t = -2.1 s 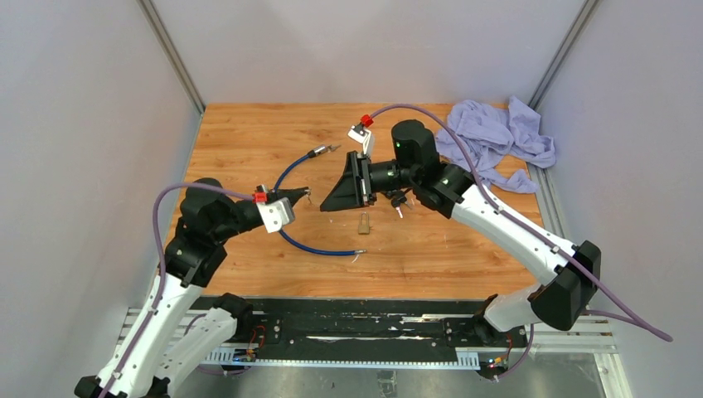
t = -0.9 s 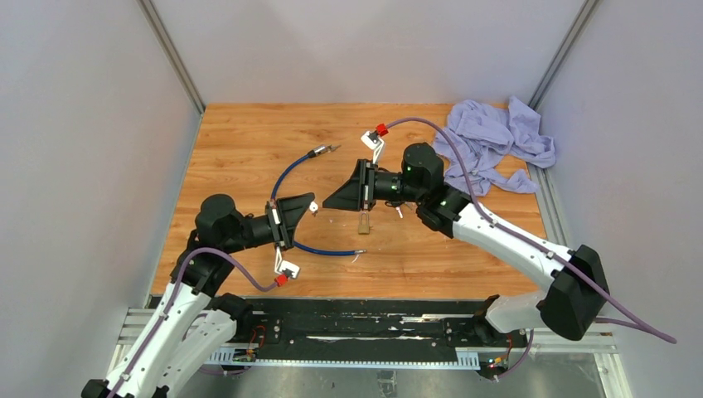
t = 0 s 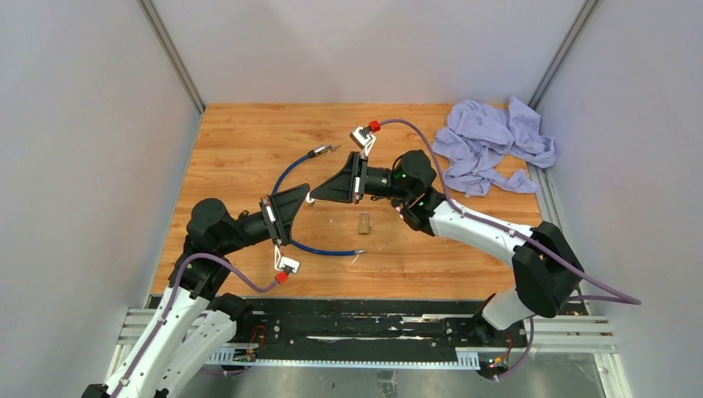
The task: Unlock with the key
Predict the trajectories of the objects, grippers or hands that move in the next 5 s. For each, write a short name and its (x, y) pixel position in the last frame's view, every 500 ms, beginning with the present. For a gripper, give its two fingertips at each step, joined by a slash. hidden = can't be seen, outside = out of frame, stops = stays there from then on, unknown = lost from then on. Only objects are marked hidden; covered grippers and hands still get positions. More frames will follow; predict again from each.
small silver keys on a ring: (310, 200) (309, 201) (309, 200) (321, 245) (334, 291) (334, 292) hidden hidden hidden hidden hidden
robot's left gripper: (310, 186)/(310, 186) (309, 184)/(308, 184) (308, 183)/(307, 184) (302, 180)/(294, 199) (302, 222)/(298, 248) (275, 202)/(283, 223) (267, 193)/(278, 213) stops
robot's right gripper: (310, 193)/(310, 193) (310, 194)/(310, 194) (309, 196)/(309, 196) (332, 204)/(332, 204) (368, 226)/(371, 225) (349, 274)/(355, 263) (325, 290)/(330, 278) (329, 292)/(334, 281) (332, 295)/(337, 285) (335, 292)/(338, 287) (337, 286)/(338, 285)

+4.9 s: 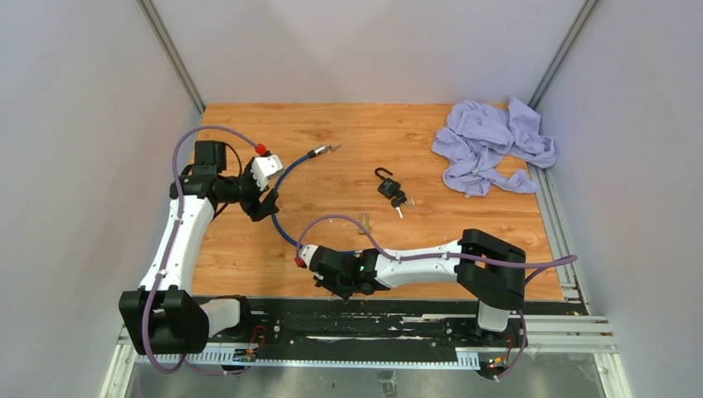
robot's left gripper: (268, 189)/(279, 209) (270, 195)/(279, 214) (286, 221)/(288, 243) (303, 237)/(302, 255) (316, 239)/(313, 252) (320, 233)/(317, 246) (319, 230)/(318, 235) (316, 228)/(316, 228) (318, 225)/(318, 225) (323, 230)/(323, 230) (323, 232)/(323, 232)
robot's right gripper: (337, 287)/(338, 286) (337, 277)/(337, 276) (337, 269)/(338, 269) (332, 251)/(332, 251) (320, 230)/(320, 229) (316, 224)/(316, 224) (317, 227)/(317, 227) (319, 231)/(319, 231) (322, 230)/(326, 227) (323, 224)/(326, 221) (320, 221)/(320, 220)

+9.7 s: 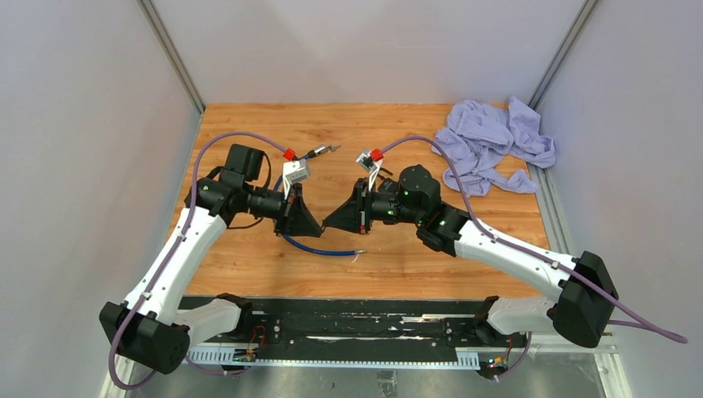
small silver keys on a ring: (324, 229) (318, 217) (310, 217) (312, 209) (314, 200) (314, 200) (312, 199) (308, 197) (320, 214) (332, 239) (337, 244)
robot's left gripper: (322, 232)/(322, 232) (321, 228)/(321, 228) (302, 208)/(302, 208) (306, 203)/(306, 203) (309, 182)/(309, 182) (308, 181)/(308, 181) (307, 179)/(307, 179) (306, 178)/(306, 178) (307, 174)/(302, 180) (304, 183)/(302, 206) (276, 197)/(283, 219)
robot's right gripper: (324, 222)/(324, 221) (325, 231)/(328, 226) (341, 211)/(348, 205) (328, 200)/(333, 198) (320, 191)/(318, 193) (319, 191)/(316, 192) (313, 192)/(312, 193) (309, 192)/(309, 192) (314, 194)/(314, 194) (336, 209)/(337, 209) (345, 238)/(356, 230)

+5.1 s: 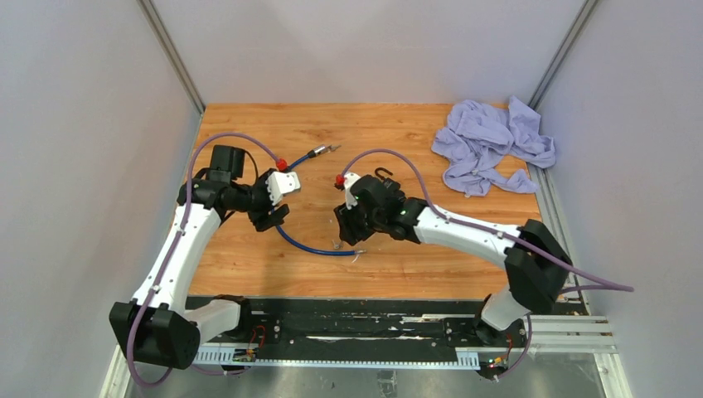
robot's left gripper: (277, 199)/(284, 221) (272, 200)/(280, 218) (271, 200)/(279, 217) (271, 199)/(279, 216) (272, 197)/(280, 213) (273, 196)/(280, 212) (273, 194)/(280, 211) (285, 203)/(289, 223) (288, 209)/(291, 228) stops
robot's right gripper: (341, 236)/(351, 228) (330, 242)/(337, 235) (334, 246)/(339, 240) (332, 248)/(337, 242) (333, 246)/(336, 242) (336, 246)/(339, 244) (341, 245)/(341, 244) (336, 229)/(336, 228) (340, 245)/(349, 237) (340, 247)/(347, 241) (342, 245)/(344, 243)

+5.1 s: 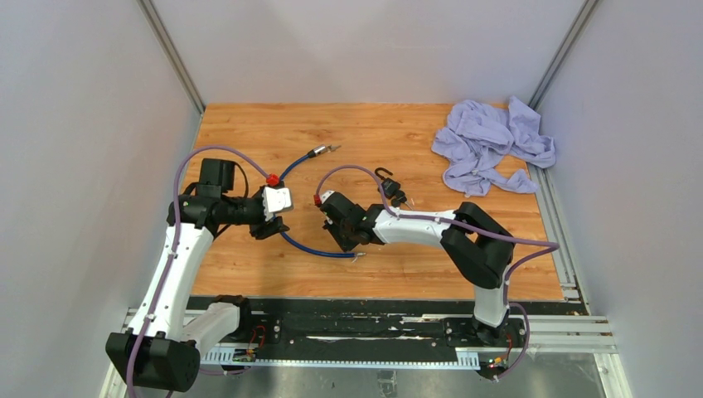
small silver keys on a ring: hidden hidden (323, 234) (314, 226) (312, 217) (311, 212) (313, 214) (316, 220) (317, 227) stops
robot's left gripper: (287, 209)/(290, 228) (287, 209)/(290, 227) (304, 221)/(303, 244) (310, 223)/(311, 245) (313, 218)/(317, 236) (316, 212)/(319, 223) (315, 218)/(315, 218) (316, 224)/(316, 224) (320, 233)/(320, 233) (319, 234)/(319, 235) (319, 233)/(318, 243)
robot's right gripper: (342, 244)/(343, 243) (340, 240)/(341, 240) (323, 229)/(323, 228) (313, 223)/(313, 223) (313, 211)/(313, 210) (311, 205)/(312, 205) (312, 210)/(313, 210) (318, 214)/(318, 213) (317, 220)/(322, 215) (315, 226)/(316, 224) (319, 223)/(319, 223)

